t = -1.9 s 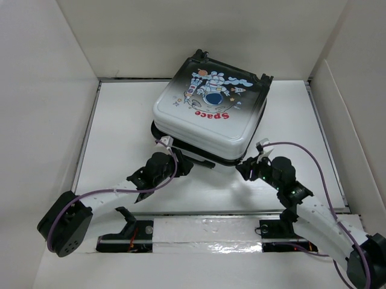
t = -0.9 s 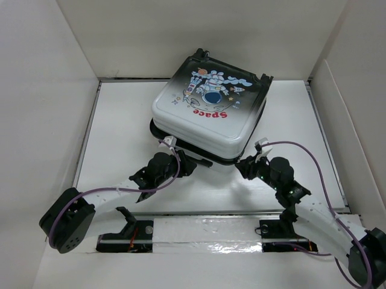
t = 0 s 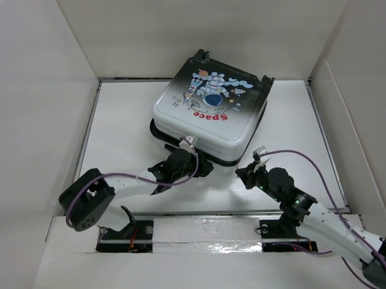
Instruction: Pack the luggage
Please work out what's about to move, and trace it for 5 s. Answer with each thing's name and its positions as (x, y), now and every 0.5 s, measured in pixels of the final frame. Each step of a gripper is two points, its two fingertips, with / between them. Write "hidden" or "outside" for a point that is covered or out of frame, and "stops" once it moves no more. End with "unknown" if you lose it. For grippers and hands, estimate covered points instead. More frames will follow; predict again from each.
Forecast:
small black and white suitcase with astronaut print: (210, 111) (215, 110) (215, 111) (215, 112) (209, 109) (210, 113) (214, 115) (215, 116) (216, 116) (213, 115) (216, 117)
robot's left gripper: (204, 165)/(211, 166) (209, 167)/(216, 168) (140, 128)/(146, 123) (147, 127)/(150, 121) (147, 129)/(150, 124) (158, 141)/(161, 137) (160, 152)/(165, 148) (129, 131)/(133, 124) (152, 128)/(157, 122) (157, 150)/(162, 145) (172, 164)/(179, 161)
robot's right gripper: (234, 172)/(234, 172) (215, 166)/(215, 166) (211, 165)/(211, 165) (213, 170)/(213, 170) (185, 165)/(185, 165) (196, 165)/(196, 165) (231, 164)/(231, 164) (253, 141)/(253, 141) (272, 133)/(272, 133) (252, 115)/(252, 115) (255, 113)/(258, 113)

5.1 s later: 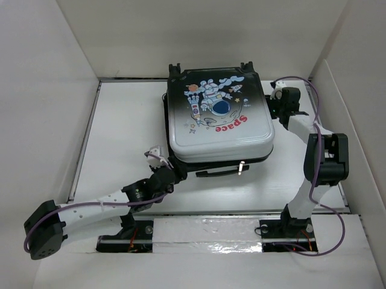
small black and white suitcase with astronaut print: (218, 119) (214, 121) (213, 121) (213, 121) (213, 121) (214, 122) (213, 122) (210, 122) (212, 125) stops
robot's left gripper: (176, 167)/(185, 164) (169, 130)/(180, 126) (149, 89)/(163, 78) (161, 74)/(175, 66) (171, 79)/(179, 70) (171, 78)/(174, 72) (167, 69)/(169, 64) (161, 67)/(163, 63) (162, 71)/(162, 71) (135, 108)/(136, 104) (146, 148)/(146, 148)
robot's right gripper: (256, 111)/(260, 111) (254, 114)/(265, 114) (267, 106)/(283, 106) (254, 128)/(271, 123) (249, 133)/(266, 126) (249, 133)/(266, 127) (250, 130)/(267, 125) (258, 119)/(275, 107) (262, 142)/(262, 142) (251, 173)/(254, 171) (231, 185)/(237, 179)

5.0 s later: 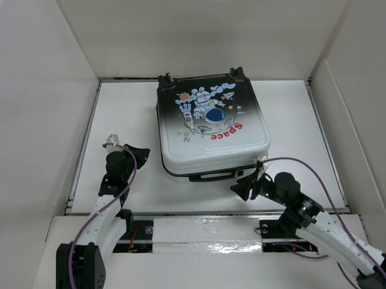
small black and white suitcase with astronaut print: (212, 125) (212, 125) (212, 125) (217, 125) (223, 126) (227, 128) (228, 129) (229, 130) (230, 131) (214, 126) (214, 123)
robot's left gripper: (147, 149)/(147, 149) (156, 159)/(156, 159) (163, 163)/(163, 163) (178, 172)/(178, 172) (186, 168)/(186, 168) (157, 137)/(170, 129) (168, 98)/(181, 87) (174, 93)/(183, 83) (171, 93)/(175, 88) (144, 118)/(147, 112) (149, 130)/(153, 125)
robot's right gripper: (230, 186)/(236, 180) (231, 177)/(241, 174) (231, 172)/(237, 170) (223, 175)/(223, 175) (193, 186)/(193, 186) (197, 189)/(197, 189) (196, 190)/(196, 190) (197, 191)/(197, 191) (202, 191)/(202, 191) (234, 181)/(234, 181) (221, 178)/(221, 178)

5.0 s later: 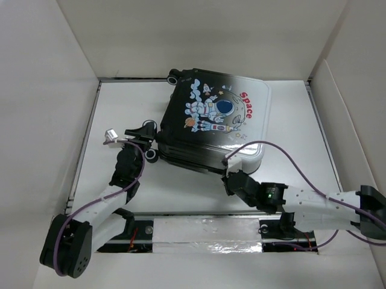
small black and white suitcase with astronaut print: (213, 123) (250, 125) (248, 125) (251, 130) (254, 134) (254, 134) (255, 132) (231, 123) (207, 114) stops
robot's left gripper: (149, 130)/(153, 125) (185, 140)/(190, 136) (184, 153)/(195, 150) (179, 106)/(192, 100) (185, 104)/(197, 99) (192, 96)/(200, 93) (195, 96)/(201, 94) (156, 112)/(161, 109) (168, 143)/(168, 143) (202, 169)/(209, 175) (218, 159)/(228, 168)
robot's right gripper: (221, 178)/(221, 178) (201, 172)/(201, 172) (199, 174)/(199, 174) (214, 189)/(214, 189) (216, 191)/(216, 191) (215, 190)/(215, 190) (217, 188)/(217, 188) (226, 178)/(226, 178) (236, 162)/(236, 162) stops

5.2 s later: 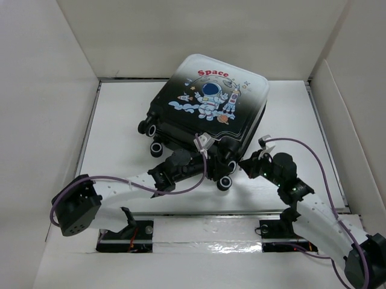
small black and white suitcase with astronaut print: (209, 115) (212, 114) (217, 112) (220, 110) (219, 111) (219, 111) (219, 112) (227, 114) (247, 117) (253, 120) (249, 123)
robot's left gripper: (225, 161)/(230, 166) (237, 161)/(244, 166) (236, 152)/(247, 158) (251, 127)/(261, 131) (171, 112)/(182, 110) (147, 128)/(165, 126) (156, 124)/(170, 125) (172, 131)/(180, 132) (218, 155)/(226, 155) (220, 154)/(226, 153) (211, 158)/(217, 156)
robot's right gripper: (237, 162)/(237, 162) (235, 168)/(235, 168) (237, 165)/(237, 165) (229, 163)/(229, 163) (222, 165)/(222, 165) (227, 166)/(227, 166) (228, 166)/(228, 166) (239, 166)/(239, 166) (246, 162)/(246, 162) (208, 164)/(208, 164) (187, 175)/(197, 166)

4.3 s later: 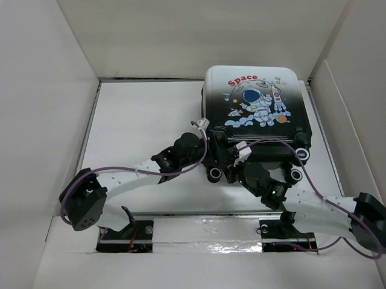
small black and white suitcase with astronaut print: (255, 119) (251, 122) (247, 124) (244, 126) (241, 125) (241, 124) (241, 124) stops
robot's left gripper: (224, 155)/(231, 155) (210, 151)/(216, 150) (212, 161)/(217, 160) (211, 162)/(214, 161) (205, 158)/(207, 155) (200, 157)/(203, 153) (176, 150)/(176, 150) (189, 169)/(194, 170) (187, 162)/(194, 163) stops
robot's right gripper: (218, 165)/(218, 165) (196, 162)/(197, 161) (198, 177)/(210, 165) (195, 170)/(209, 159) (188, 164)/(202, 154) (186, 159)/(198, 153) stops

